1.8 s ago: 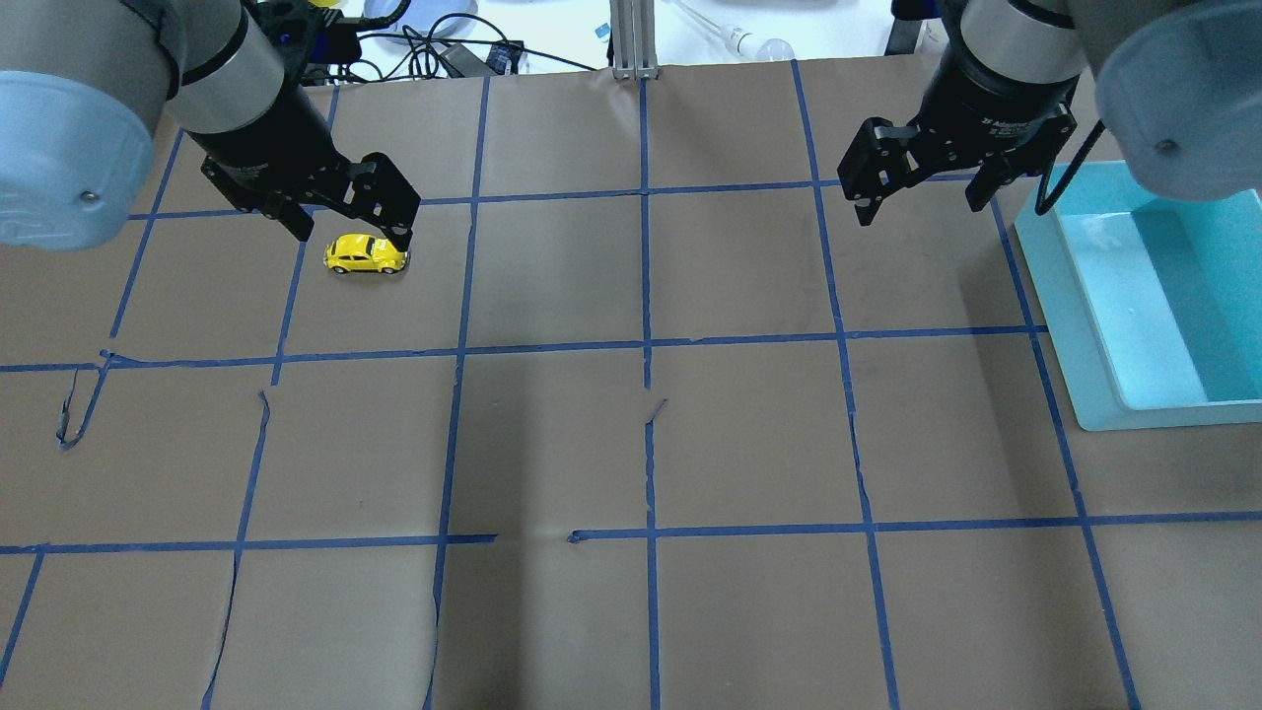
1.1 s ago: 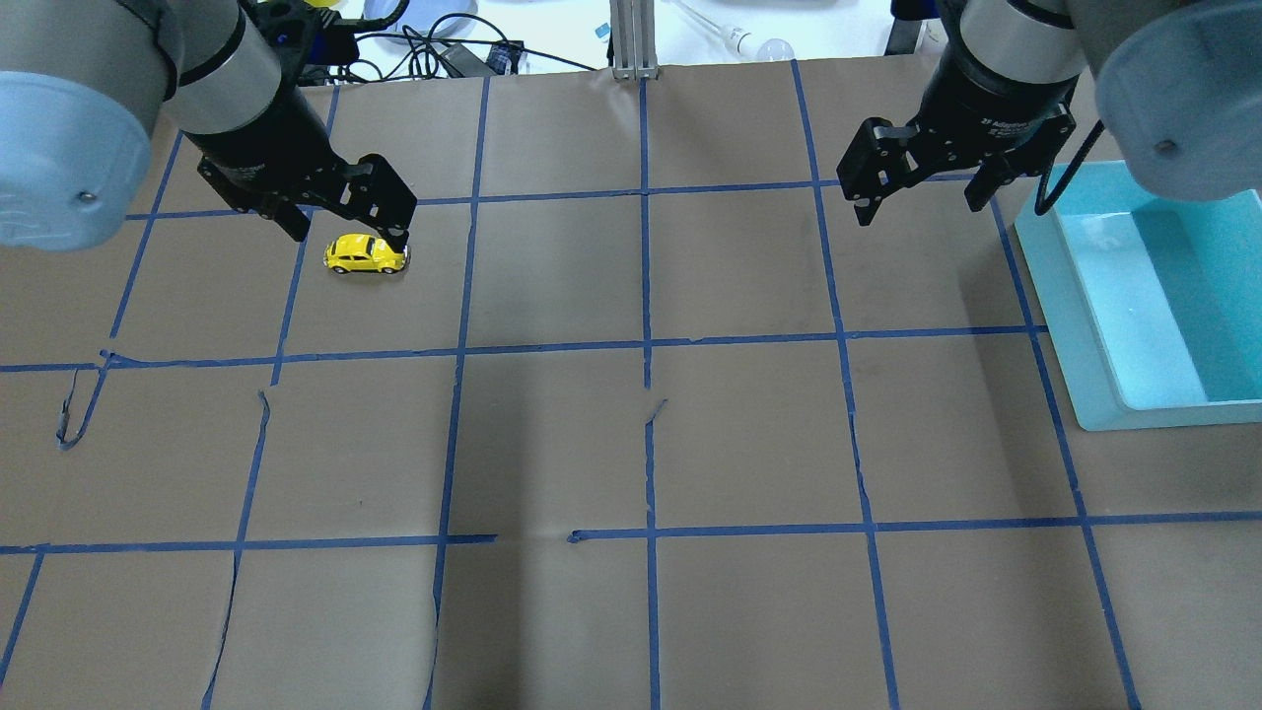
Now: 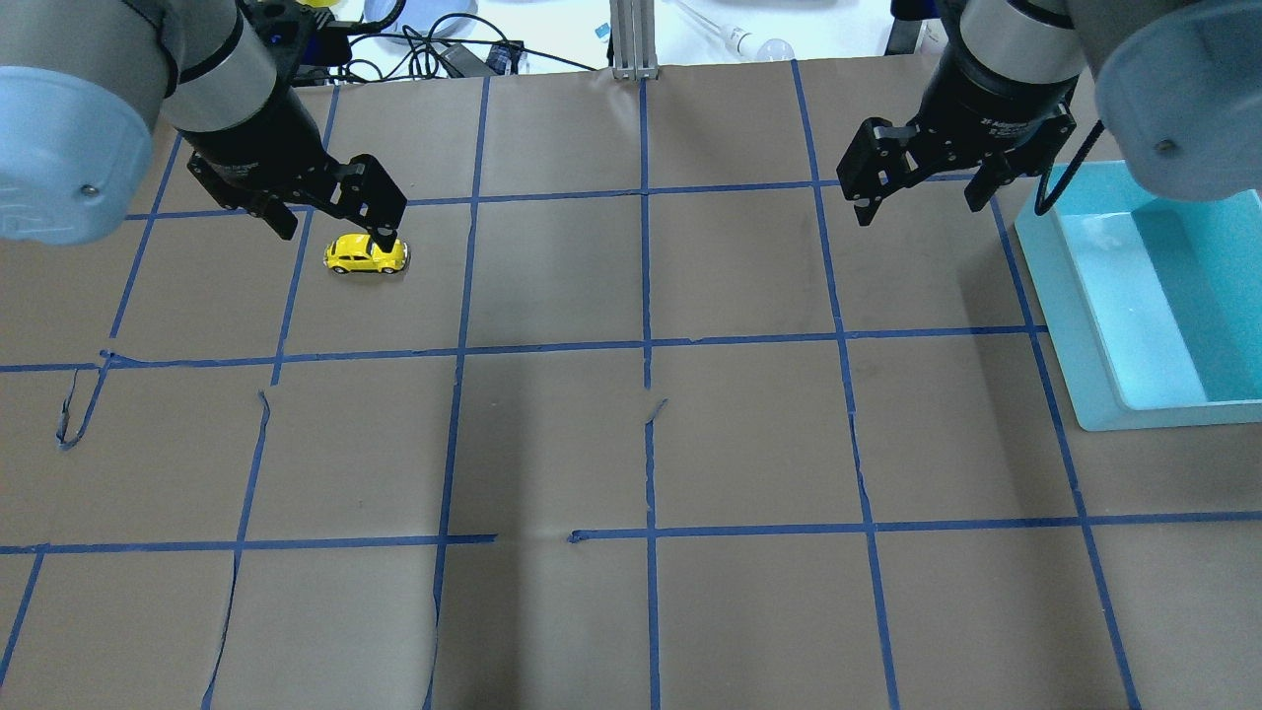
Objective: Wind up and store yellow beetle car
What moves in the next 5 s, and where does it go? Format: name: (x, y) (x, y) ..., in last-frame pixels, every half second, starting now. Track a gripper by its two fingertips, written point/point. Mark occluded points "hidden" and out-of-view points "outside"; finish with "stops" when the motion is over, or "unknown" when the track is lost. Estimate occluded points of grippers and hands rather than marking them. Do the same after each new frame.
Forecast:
robot's left gripper: (297, 234)/(388, 244) (297, 235)/(388, 245) (298, 236)/(388, 245) (297, 239)/(388, 212) (298, 261)/(356, 201) (339, 266)/(366, 201) (363, 245)/(379, 184) (376, 257)/(389, 200) (378, 278)/(388, 224) (371, 284)/(379, 231) (376, 286)/(383, 235)

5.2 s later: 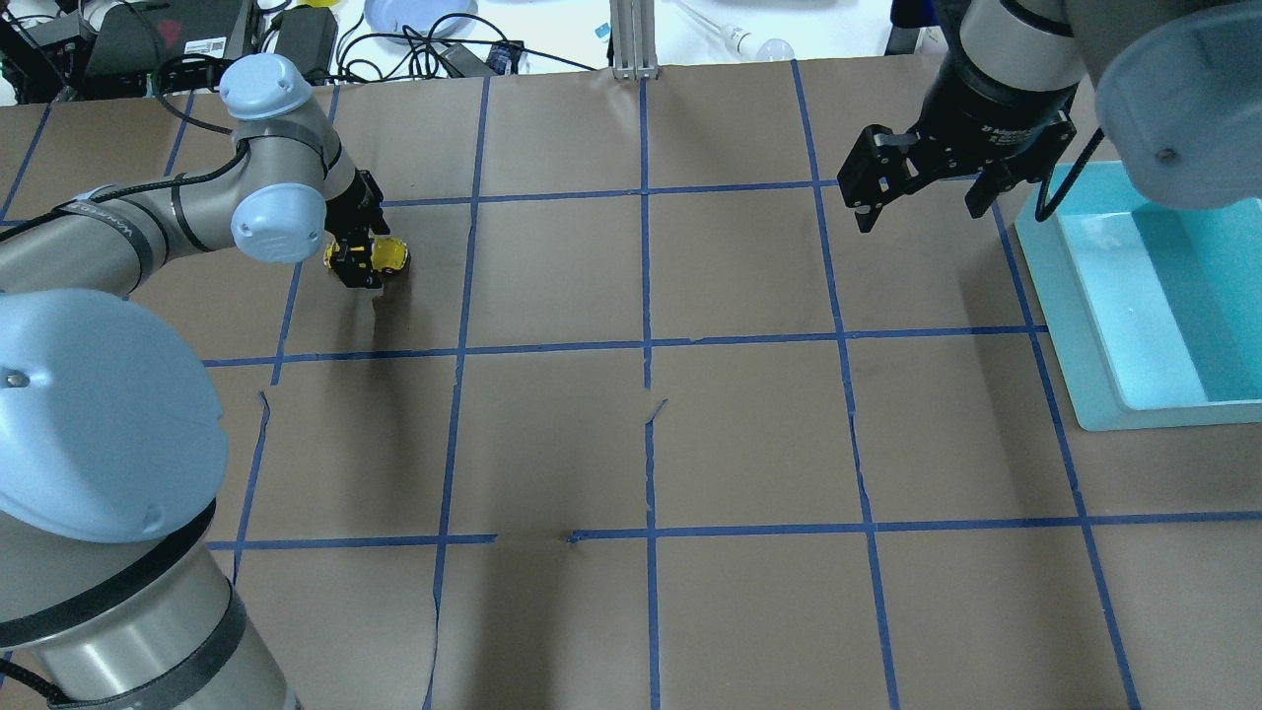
yellow toy beetle car: (367, 254) (366, 252) (377, 217) (405, 213) (411, 224) (409, 236) (399, 239) (378, 244) (361, 251) (374, 253) (417, 250)
robot's left gripper: (377, 285)/(384, 238) (376, 262)/(379, 233) (397, 236)/(396, 206) (426, 232)/(424, 203) (430, 245)/(429, 216) (429, 253)/(428, 225) (414, 256)/(413, 229) (396, 262)/(395, 234) (377, 267)/(378, 239) (364, 274)/(366, 246) (358, 270)/(360, 233)

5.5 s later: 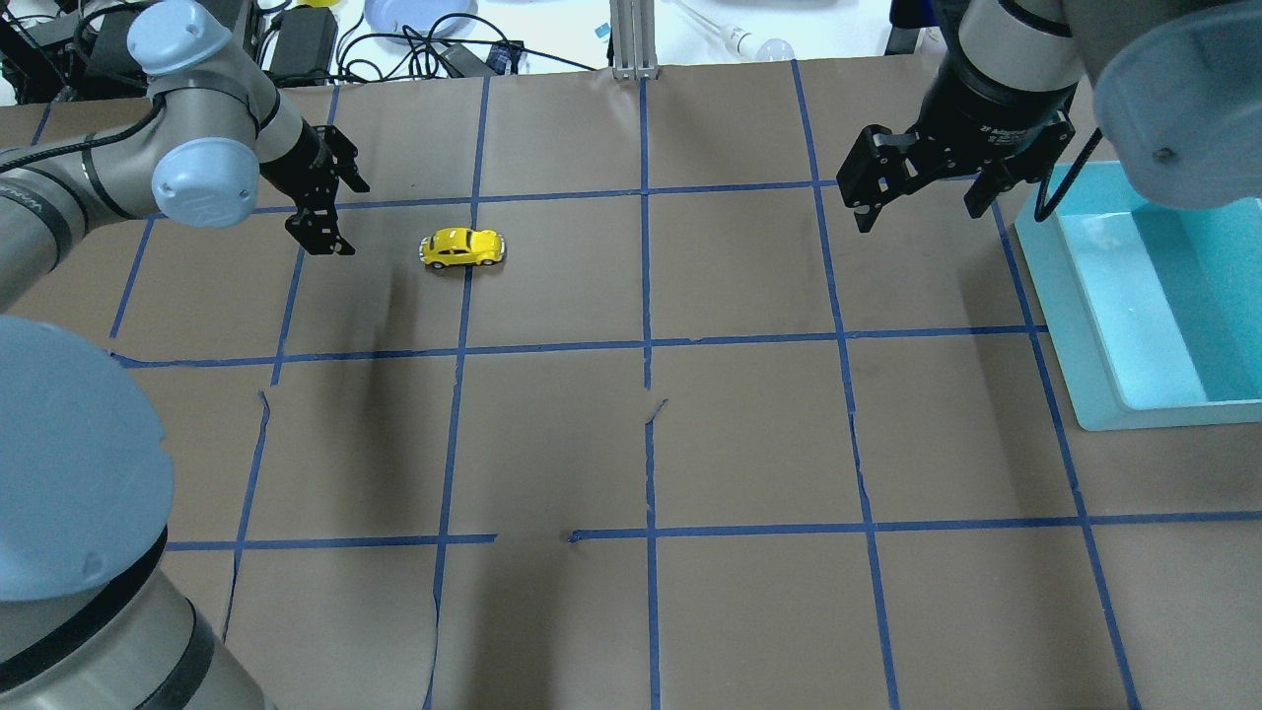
yellow toy beetle car: (461, 247) (577, 240) (685, 235) (696, 235) (696, 235) (696, 235) (696, 235) (696, 235) (696, 235) (696, 232) (743, 200)
robot's left gripper: (351, 254)/(363, 197) (276, 218)/(331, 165) (233, 202)/(320, 174) (285, 198)/(379, 185) (282, 204)/(379, 200) (308, 238)/(402, 228) (310, 255)/(404, 243) (281, 268)/(377, 262) (281, 272)/(377, 265) (295, 271)/(390, 263) (299, 271)/(394, 262)
robot's right gripper: (865, 222)/(967, 210) (865, 222)/(967, 210) (865, 222)/(966, 210) (864, 222)/(965, 210) (844, 226)/(939, 213) (786, 223)/(860, 197) (714, 242)/(755, 191) (697, 239)/(701, 182) (699, 247)/(691, 198) (698, 239)/(693, 211) (728, 201)/(722, 174)

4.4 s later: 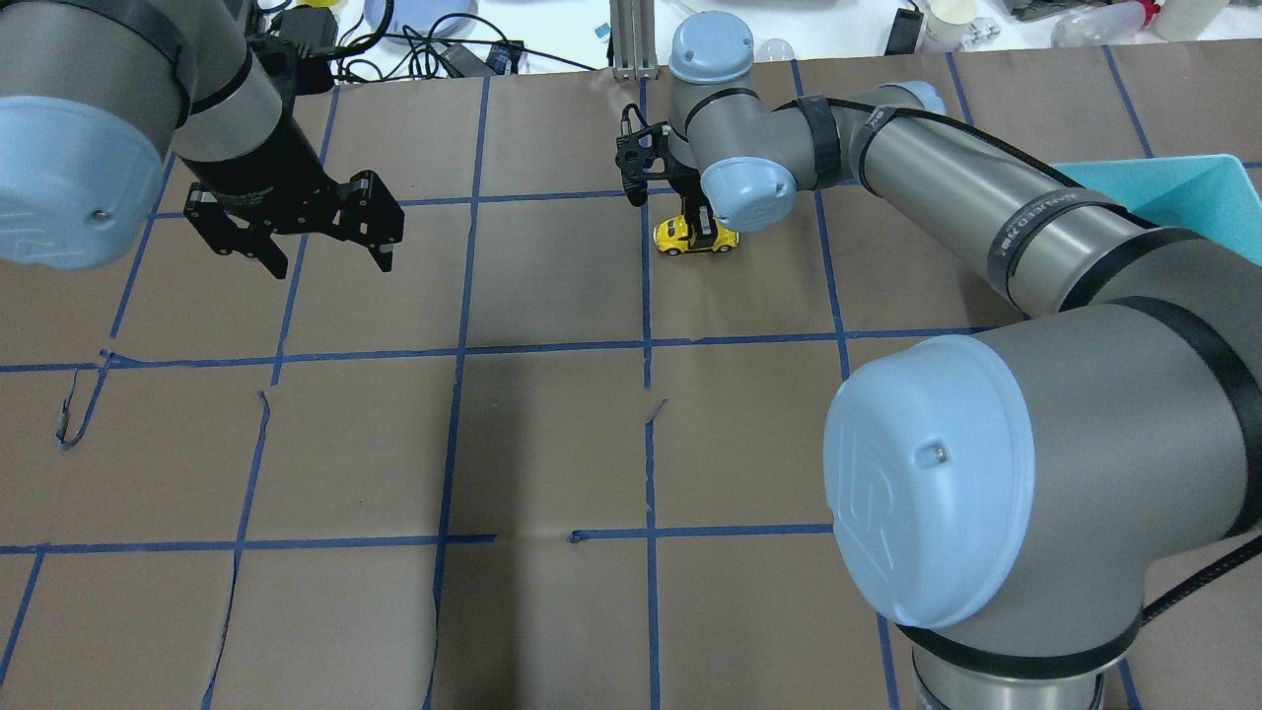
yellow toy beetle car: (696, 235) (718, 212) (847, 159) (993, 196) (1139, 234) (1146, 278) (1143, 299) stops
robot's right gripper: (699, 243)/(692, 208) (713, 211)/(707, 184) (846, 161)/(840, 132) (1054, 152)/(1044, 121) (1171, 236)/(1157, 206) (1159, 303)/(1146, 273) (1153, 315)/(1140, 284) (1169, 314)/(1144, 253) (1194, 256)/(1181, 186) (1210, 211)/(1231, 137) (1098, 188)/(1150, 120)

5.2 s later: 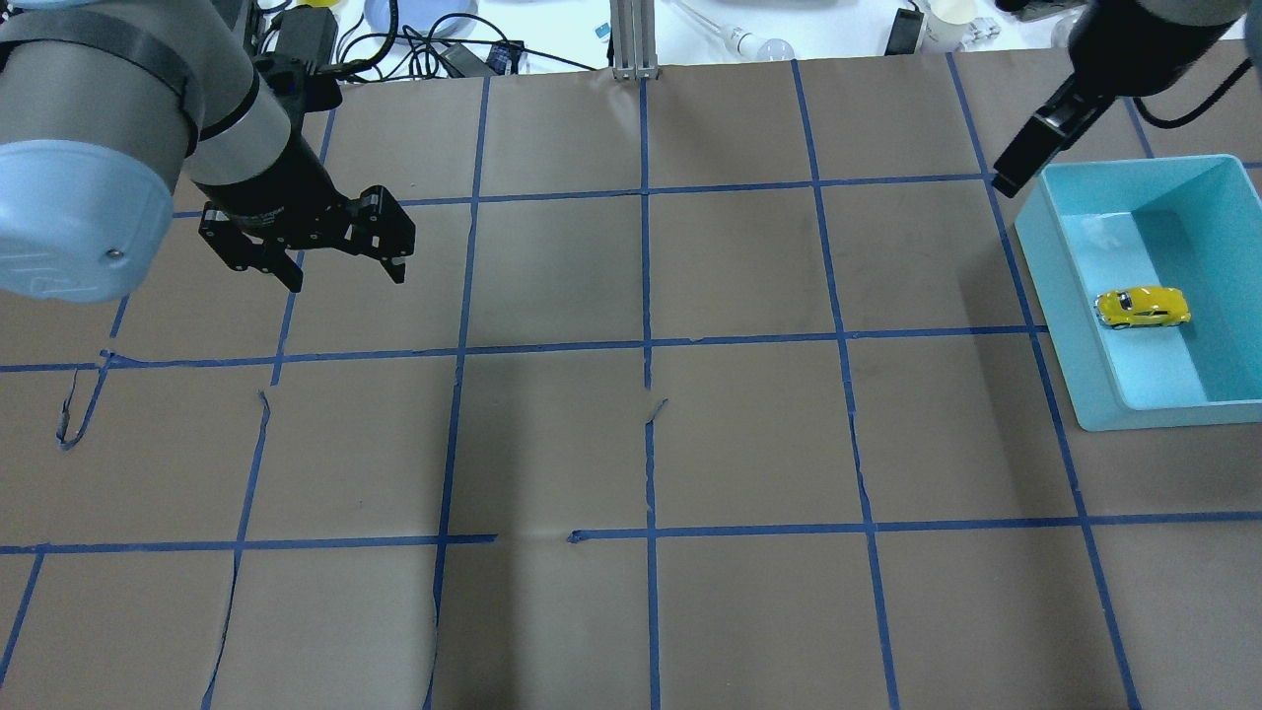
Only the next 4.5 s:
robot's left gripper: (305, 285)/(398, 275) (312, 289)/(404, 280) (319, 297)/(409, 286) (327, 288)/(416, 276) (329, 292)/(418, 280) (331, 286)/(419, 273) stops
robot's right gripper: (1016, 187)/(1081, 126) (875, 193)/(966, 158) (851, 194)/(949, 171) stops

